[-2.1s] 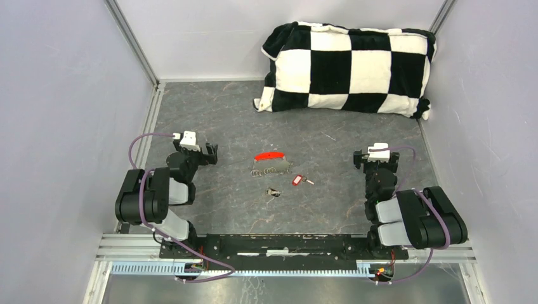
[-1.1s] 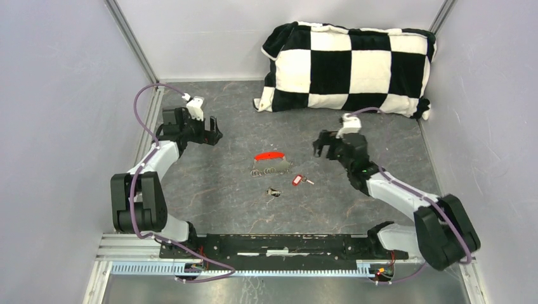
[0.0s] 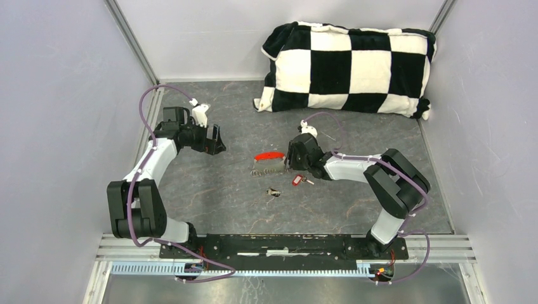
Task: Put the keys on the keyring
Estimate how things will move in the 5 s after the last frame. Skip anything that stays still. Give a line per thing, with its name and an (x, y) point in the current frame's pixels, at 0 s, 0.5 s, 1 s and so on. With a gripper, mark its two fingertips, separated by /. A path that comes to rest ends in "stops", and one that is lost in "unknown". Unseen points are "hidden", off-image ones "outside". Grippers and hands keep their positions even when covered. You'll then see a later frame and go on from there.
red-handled metal keyring holder: (271, 165) (269, 165) (267, 155) (257, 178) (261, 178) (254, 183) (253, 186) (252, 188) (254, 189) (252, 191) (253, 195)
robot's left gripper: (208, 142)/(224, 148) (212, 143)/(228, 150) (231, 133)/(240, 151) (247, 149)/(250, 167) (246, 162)/(248, 174) (250, 169)/(251, 175) (250, 175)/(250, 175) (248, 175)/(248, 175) (249, 176)/(249, 176) (248, 175)/(249, 177) (246, 173)/(247, 182)
robot's right gripper: (286, 161)/(294, 162) (289, 161)/(289, 161) (269, 140)/(269, 140) (256, 155)/(256, 155) (253, 165)/(253, 165) (248, 167)/(248, 167) (245, 168)/(245, 168) (243, 169)/(243, 169) (244, 171)/(244, 171) (245, 172)/(245, 172) (248, 180)/(248, 180)

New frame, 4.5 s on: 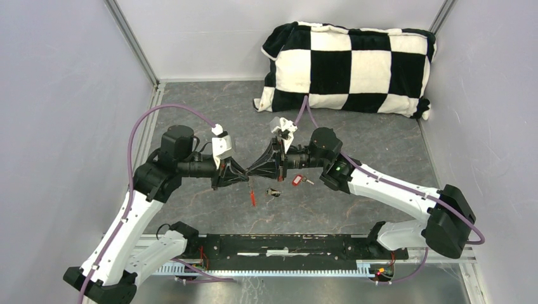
red-handled metal keyring holder: (252, 191) (253, 195) (254, 198) (253, 197) (252, 196) (252, 196) (253, 197) (254, 199) (253, 202) (238, 221) (230, 230)
robot's left gripper: (248, 175)/(249, 177) (246, 173)/(247, 181) (248, 176)/(248, 184) (249, 176)/(249, 187) (248, 178)/(247, 189) (249, 173)/(249, 183) (249, 184)/(249, 185) (249, 185)/(249, 185) (248, 187)/(248, 187) (247, 183)/(247, 183) (244, 184)/(245, 188)
robot's right gripper: (246, 173)/(246, 173) (248, 180)/(248, 180) (249, 181)/(249, 181) (248, 180)/(248, 180) (250, 179)/(250, 179) (250, 181)/(250, 181) (250, 183)/(250, 183) (249, 184)/(249, 184) (249, 187)/(249, 187) (252, 198)/(250, 193) (260, 192)/(265, 174)

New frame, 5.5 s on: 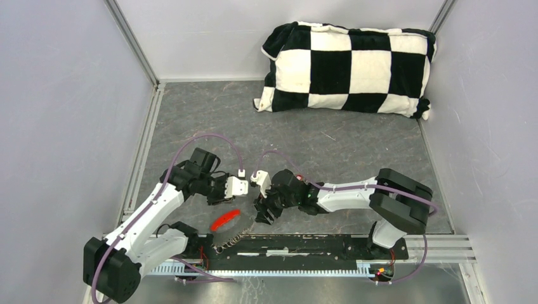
red-handled metal keyring holder: (230, 230) (230, 230) (230, 229) (234, 219) (241, 211) (244, 209) (245, 210) (244, 212) (243, 211) (243, 204) (248, 193)
robot's left gripper: (232, 194)/(231, 201) (231, 184)/(231, 191) (232, 180)/(232, 189) (238, 184)/(238, 199) (241, 195)/(239, 207) (242, 196)/(241, 201) (241, 191)/(240, 198) (239, 195)/(238, 202) (240, 196)/(240, 200) (240, 197)/(240, 197) (246, 182)/(246, 182)
robot's right gripper: (256, 219)/(262, 206) (252, 220)/(256, 212) (253, 219)/(253, 219) (250, 204)/(250, 204) (249, 199)/(249, 199) (243, 198)/(243, 198) (241, 199)/(241, 199) (241, 201)/(241, 201) (240, 200)/(240, 200) (243, 199)/(243, 190) (264, 192)/(264, 177)

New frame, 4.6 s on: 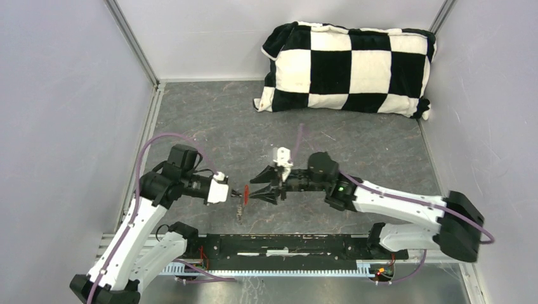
red-handled metal keyring holder: (242, 202) (250, 189) (251, 192) (251, 192) (251, 190) (253, 184) (254, 183) (252, 183) (252, 185) stops
robot's left gripper: (241, 196)/(241, 196) (247, 180)/(247, 180) (247, 182)/(247, 182) (247, 181)/(247, 181) (247, 181)/(247, 181) (248, 176)/(247, 180) (246, 175)/(246, 178) (246, 177)/(246, 179) stops
robot's right gripper: (249, 196)/(250, 183) (264, 192)/(264, 178) (263, 187)/(263, 175) (252, 189)/(252, 179) (247, 182)/(247, 177) (249, 175)/(249, 175) (249, 173)/(249, 173) (247, 176)/(247, 176) (248, 179)/(248, 179) (250, 179)/(250, 179) (246, 178)/(246, 178)

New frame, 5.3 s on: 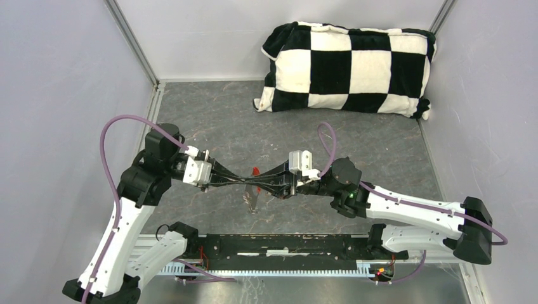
robot's right gripper: (245, 179)/(245, 179) (251, 178)/(253, 163) (247, 181)/(247, 171) (245, 181)/(245, 174) (244, 173)/(244, 173) (254, 176)/(254, 176) (251, 177)/(251, 177) (249, 179)/(249, 179) (247, 180)/(247, 180) (245, 177)/(246, 165) (245, 177)/(245, 166)

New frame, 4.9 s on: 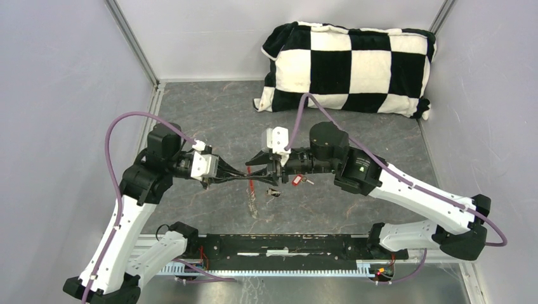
red-handled metal keyring holder: (251, 191) (250, 183) (252, 190) (252, 191) (255, 188) (257, 185) (255, 183) (253, 185) (252, 192) (254, 199) (255, 206)
robot's left gripper: (247, 177)/(247, 177) (247, 176)/(247, 176) (247, 176)/(247, 176) (247, 176)/(247, 176) (247, 176)/(247, 176) (248, 175)/(247, 180) (251, 173)/(250, 177) (250, 175)/(250, 179) (250, 175)/(250, 178) (249, 179)/(248, 186) (247, 185)/(246, 190)
robot's right gripper: (245, 175)/(246, 164) (246, 176)/(246, 172) (245, 174)/(245, 171) (246, 175)/(246, 172) (245, 172)/(245, 172) (256, 170)/(256, 170) (253, 168)/(253, 168) (249, 173)/(249, 173) (247, 176)/(247, 176) (257, 182)/(257, 182) (259, 198)/(259, 198)

